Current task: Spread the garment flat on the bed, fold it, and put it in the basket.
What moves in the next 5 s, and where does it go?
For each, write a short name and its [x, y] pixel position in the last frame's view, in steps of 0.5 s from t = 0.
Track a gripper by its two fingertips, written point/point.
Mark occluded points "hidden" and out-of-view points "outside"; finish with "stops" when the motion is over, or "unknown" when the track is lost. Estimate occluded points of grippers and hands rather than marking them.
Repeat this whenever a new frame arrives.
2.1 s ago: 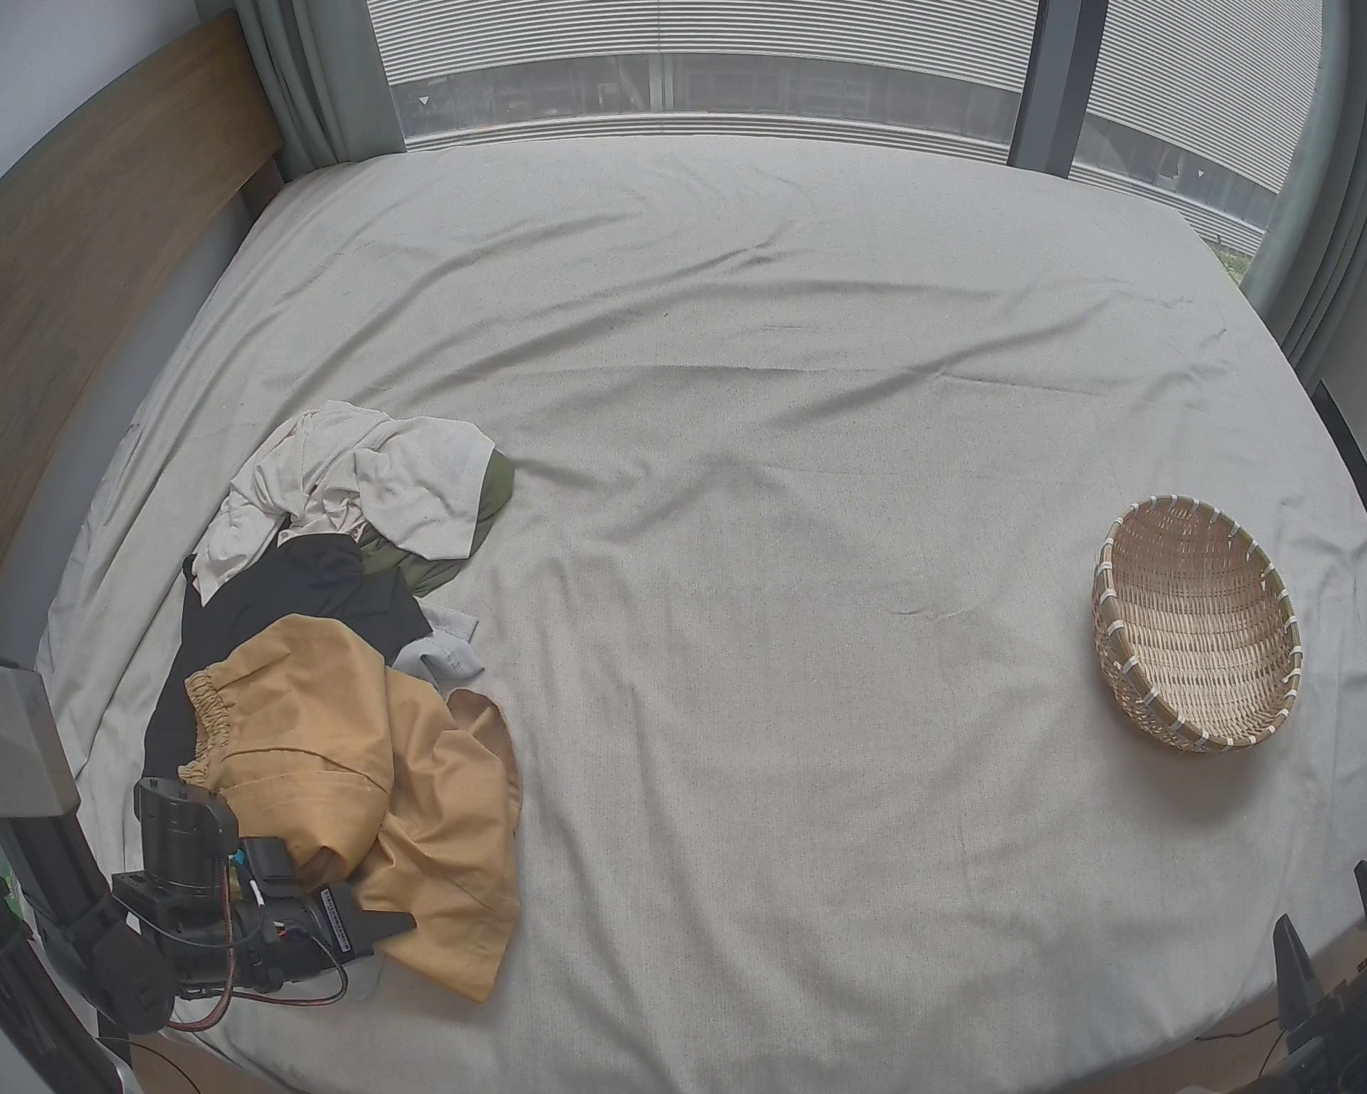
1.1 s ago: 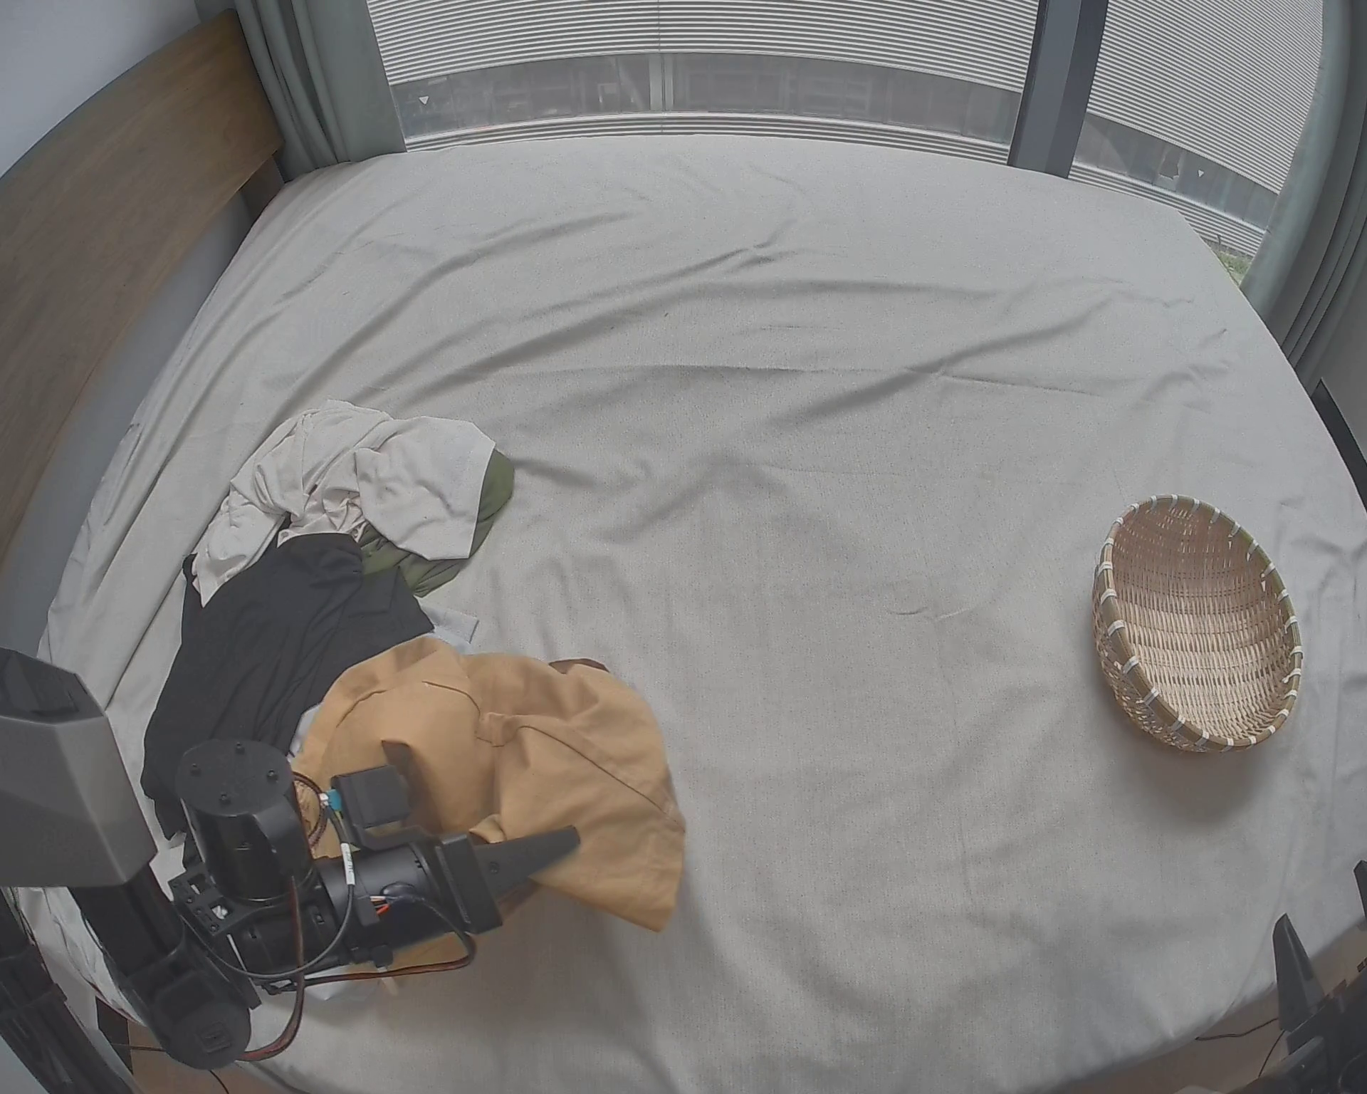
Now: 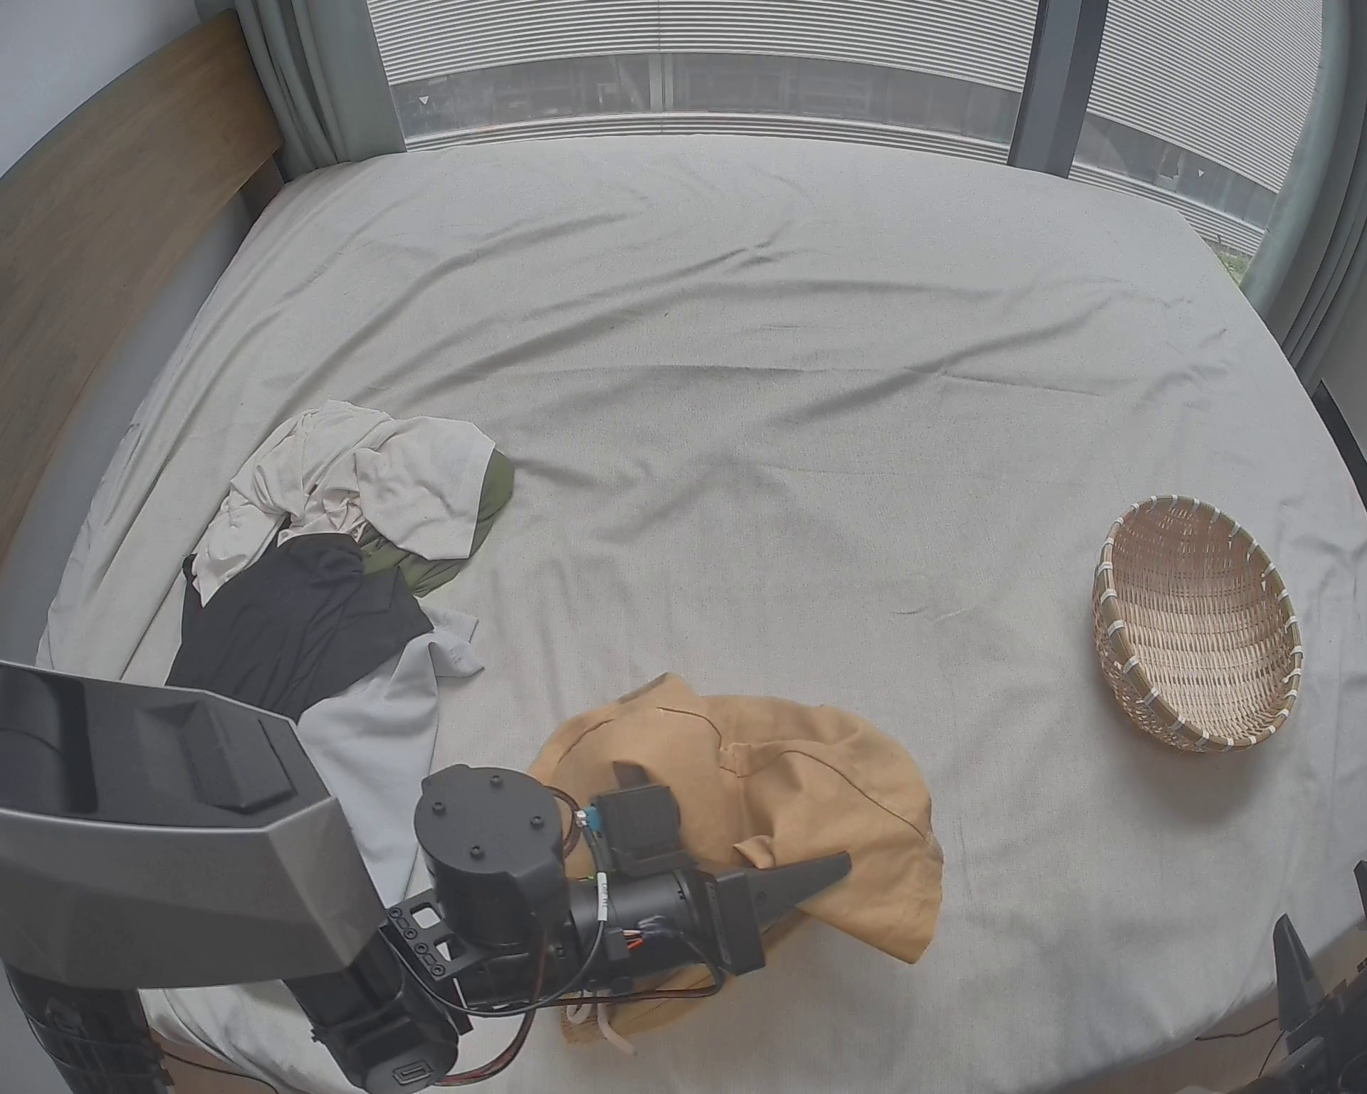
tan drawstring shorts: [726, 842] [728, 851] [729, 860] [731, 868] [731, 868] [731, 868] [731, 868] [733, 870] [733, 870] [724, 861] [702, 841]
robot's left gripper: [846, 863]/[852, 864] [810, 885]/[901, 897] [683, 964]/[773, 993] [543, 977]/[631, 976] [572, 968]/[660, 958] [574, 990]/[663, 978] [605, 896]/[684, 870] [614, 852]/[691, 821] [650, 857]/[668, 850] [600, 708]/[604, 705] [484, 596]/[487, 594]

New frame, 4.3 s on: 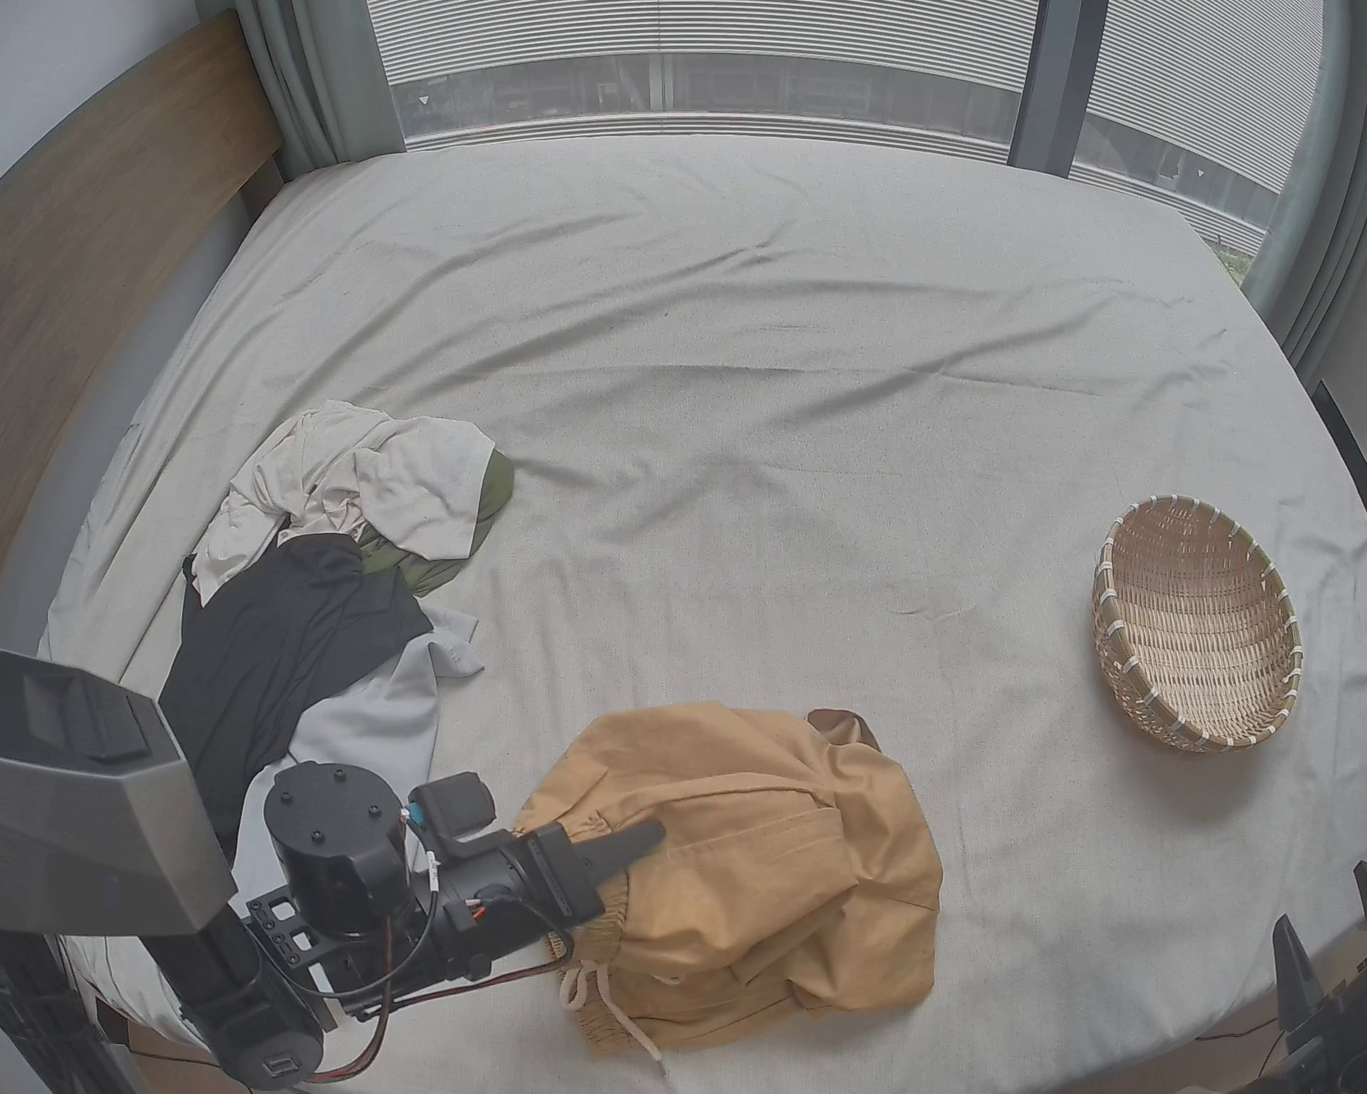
tan drawstring shorts: [733, 870] [710, 849] [688, 829] [675, 816] stops
robot's left gripper: [650, 816]/[655, 814] [515, 625]/[519, 623] [498, 596]/[502, 595] [518, 611]/[522, 610] [517, 606]/[521, 606] [515, 610]/[519, 609] [512, 609]/[515, 608] [511, 606]/[514, 605] [510, 605]/[514, 604] [500, 606]/[504, 606] [499, 608]/[502, 607]
robot's right gripper: [1290, 910]/[1362, 861] [1290, 911]/[1362, 861] [1291, 909]/[1362, 862] [1349, 853]/outside [1228, 784]/[1254, 777] [977, 870]/[1047, 866] [897, 944]/[977, 939] [837, 906]/[913, 901] [825, 938]/[898, 923] [830, 935]/[899, 918] [847, 916]/[906, 906]

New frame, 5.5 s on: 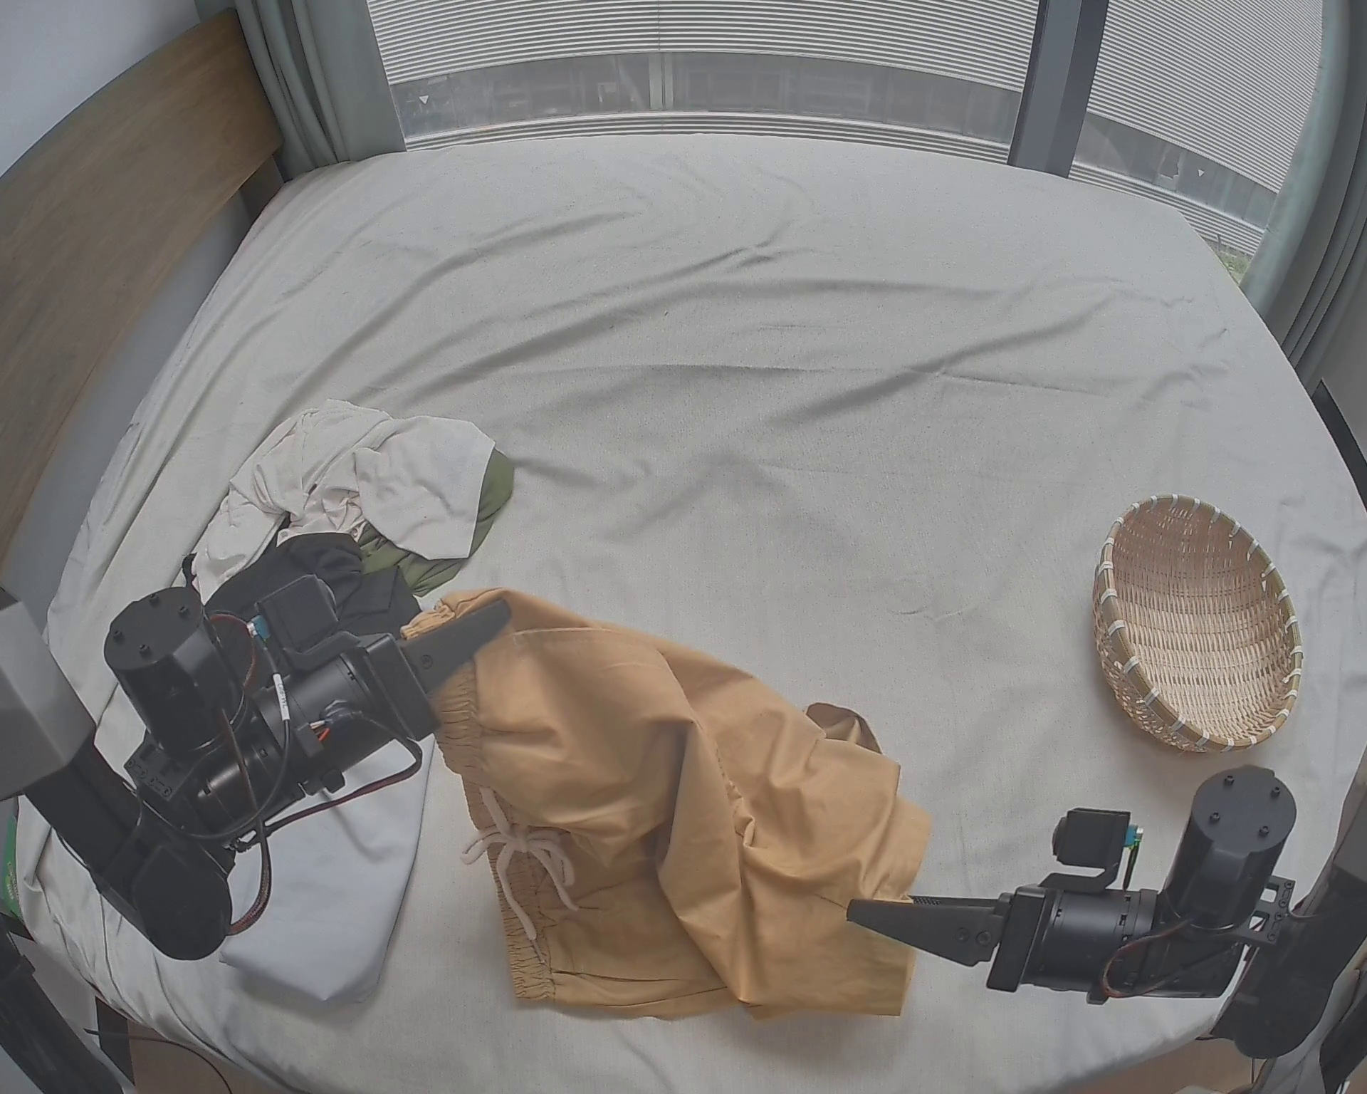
tan drawstring shorts: [673, 814] [673, 815] [673, 816] [674, 812] [675, 806] [677, 799] [693, 739] [709, 679] [726, 632] [723, 657] [701, 666]
robot's left gripper: [499, 608]/[503, 608] [500, 609]/[504, 609] [498, 609]/[502, 608] [497, 606]/[501, 605] [496, 606]/[500, 605] [498, 588]/[501, 588] [442, 511]/[445, 510] [406, 471]/[408, 469] [375, 460]/[376, 458] [362, 504]/[363, 502] [377, 474]/[379, 472]
robot's right gripper: [857, 901]/[906, 895] [857, 901]/[906, 897] [816, 956]/[882, 950] [806, 908]/[874, 910] [844, 907]/[851, 907] [916, 794]/[919, 795] [1050, 583]/[1052, 586] [1113, 488]/[1114, 492] [1189, 379]/[1189, 384] [1186, 422]/[1186, 426] [1119, 449]/[1121, 453]

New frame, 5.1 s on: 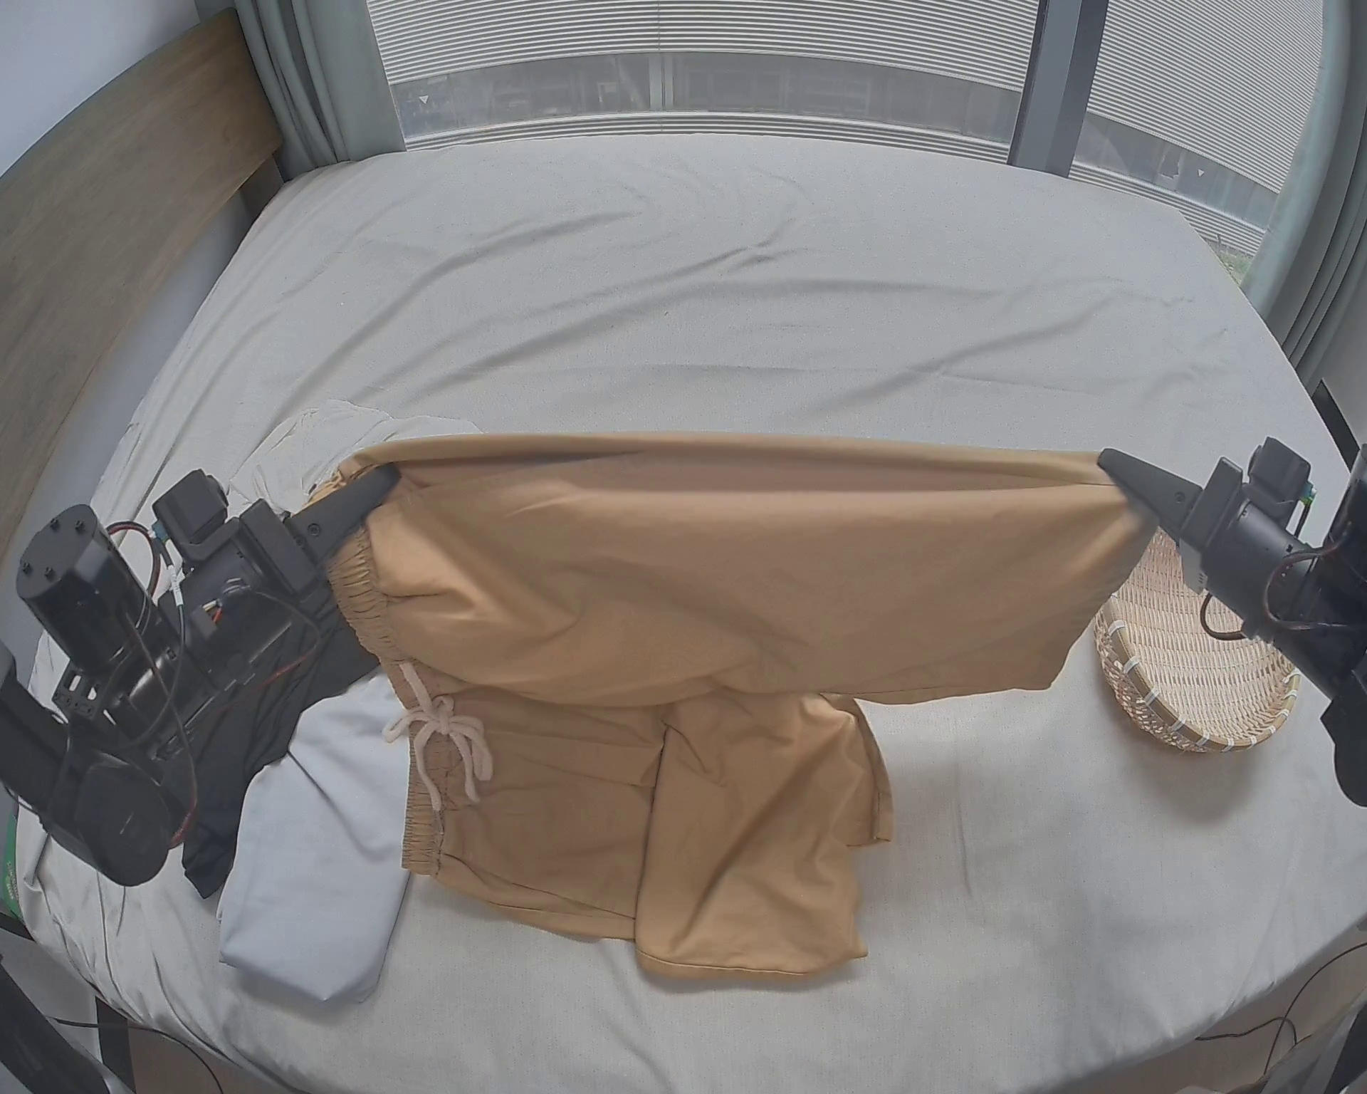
tan drawstring shorts: [696, 667] [671, 671] [671, 692] [669, 705] stops
robot's left gripper: [384, 469]/[386, 466] [414, 422]/[417, 419] [451, 462]/[466, 447] [399, 528]/[452, 488] [370, 580]/[425, 556] [422, 591]/[481, 577] [430, 603]/[490, 592] [425, 603]/[486, 591] [427, 605]/[487, 594] [428, 610]/[488, 600] [426, 621]/[486, 610]
robot's right gripper: [1108, 451]/[1110, 455] [1055, 417]/[1057, 421] [1028, 434]/[1030, 437] [1005, 557]/[1008, 559] [930, 728]/[932, 730] [878, 805]/[939, 815] [875, 822]/[894, 824] [892, 812]/[895, 813] [987, 721]/[991, 722] [955, 740]/[994, 751] [893, 794]/[947, 800]

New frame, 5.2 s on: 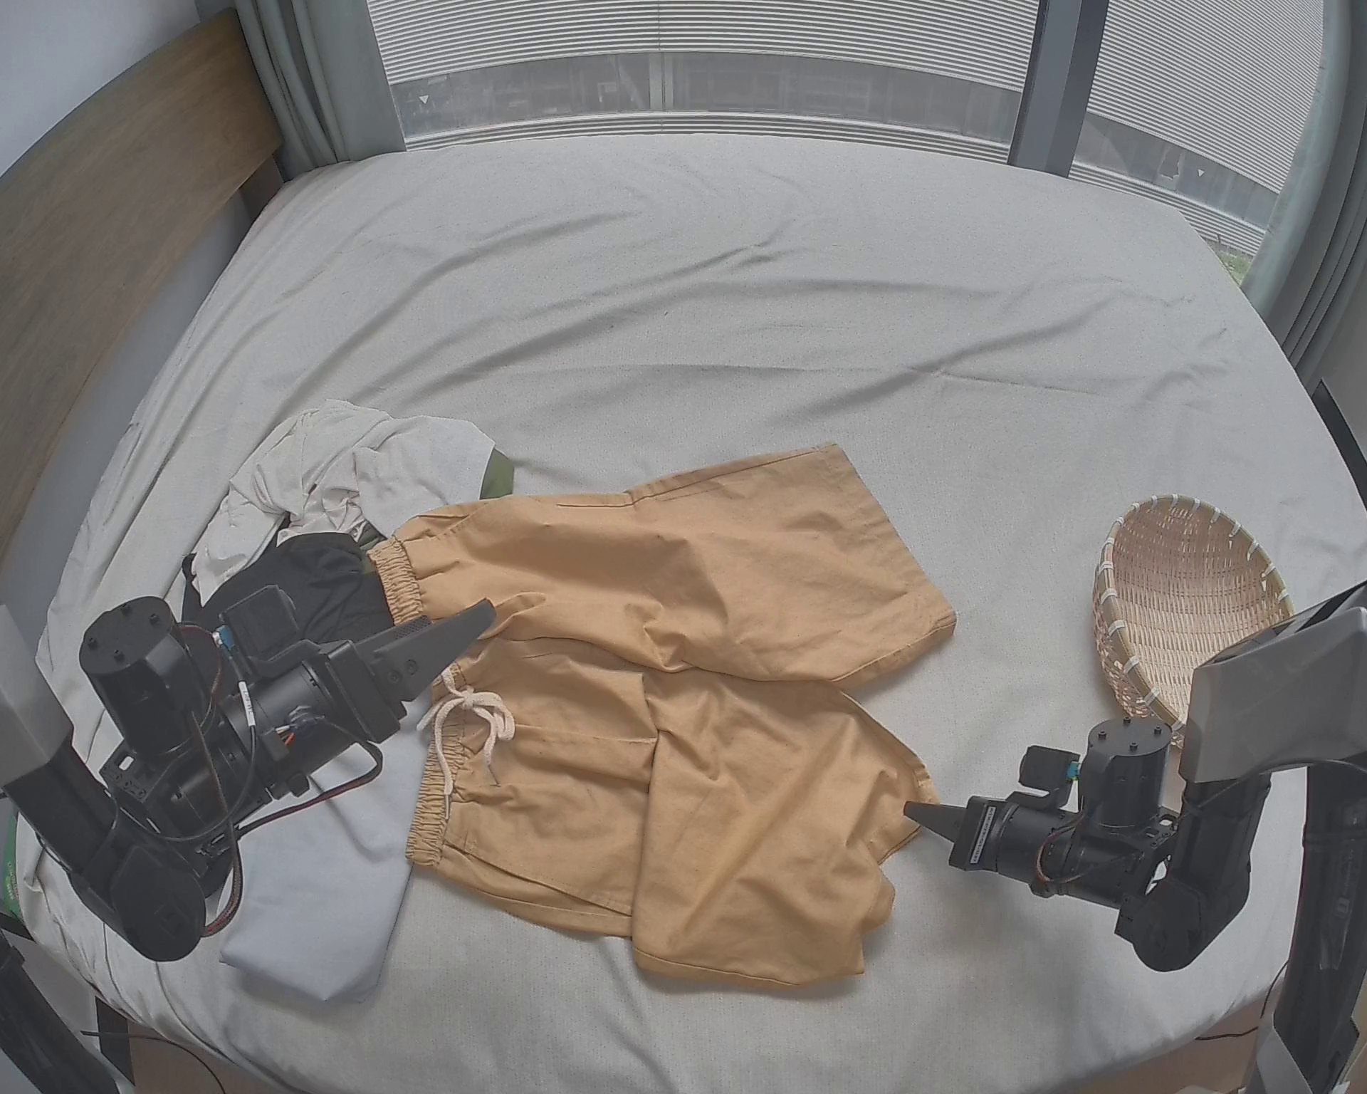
robot's left gripper: [426, 621]/[487, 610] [425, 627]/[486, 617] [430, 636]/[493, 630] [433, 644]/[497, 639] [435, 647]/[500, 643] [432, 638]/[496, 634] [429, 636]/[493, 632] [428, 636]/[492, 632] [427, 646]/[491, 643] [424, 652]/[488, 648] [403, 658]/[465, 649]
robot's right gripper: [913, 801]/[923, 802] [973, 699]/[976, 701] [961, 652]/[964, 653] [949, 678]/[1008, 701] [916, 773]/[975, 799] [868, 764]/[921, 802] [914, 745]/[951, 788] [1022, 729]/[1047, 778] [947, 838]/[1000, 862] [885, 865]/[944, 880] [921, 863]/[967, 884]

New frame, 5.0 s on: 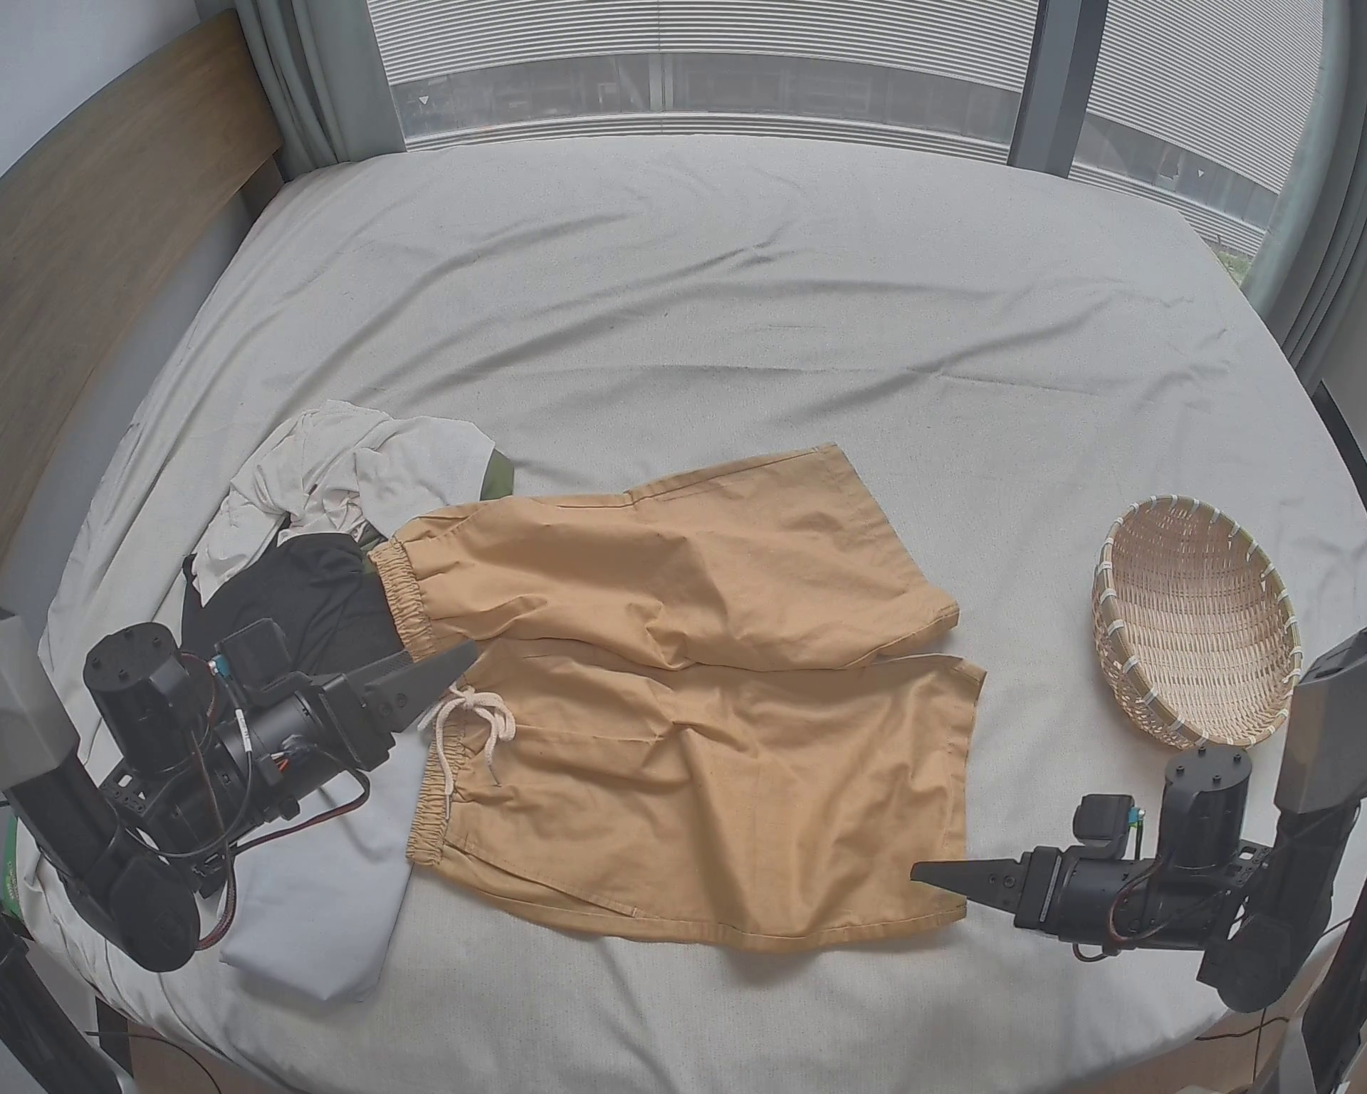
tan drawstring shorts: [690, 705] [690, 705] [690, 705] [690, 705] [690, 705] [690, 705] [690, 705] [690, 705] [690, 705] [689, 720] [688, 744]
robot's left gripper: [403, 658]/[465, 649] [392, 735]/[458, 732] [392, 832]/[462, 825] [404, 864]/[474, 855] [414, 854]/[484, 845] [442, 846]/[449, 845] [440, 843]/[445, 842] [440, 835]/[445, 834] [437, 835]/[442, 835] [430, 831]/[435, 831] [418, 923]/[423, 923]
robot's right gripper: [921, 863]/[967, 884] [974, 822]/[1015, 852] [981, 810]/[1026, 838] [983, 807]/[1029, 836] [985, 796]/[1029, 825] [983, 802]/[1028, 830] [937, 871]/[1002, 883] [899, 921]/[972, 925] [929, 903]/[933, 903] [951, 914]/[956, 914] [985, 961]/[990, 960]

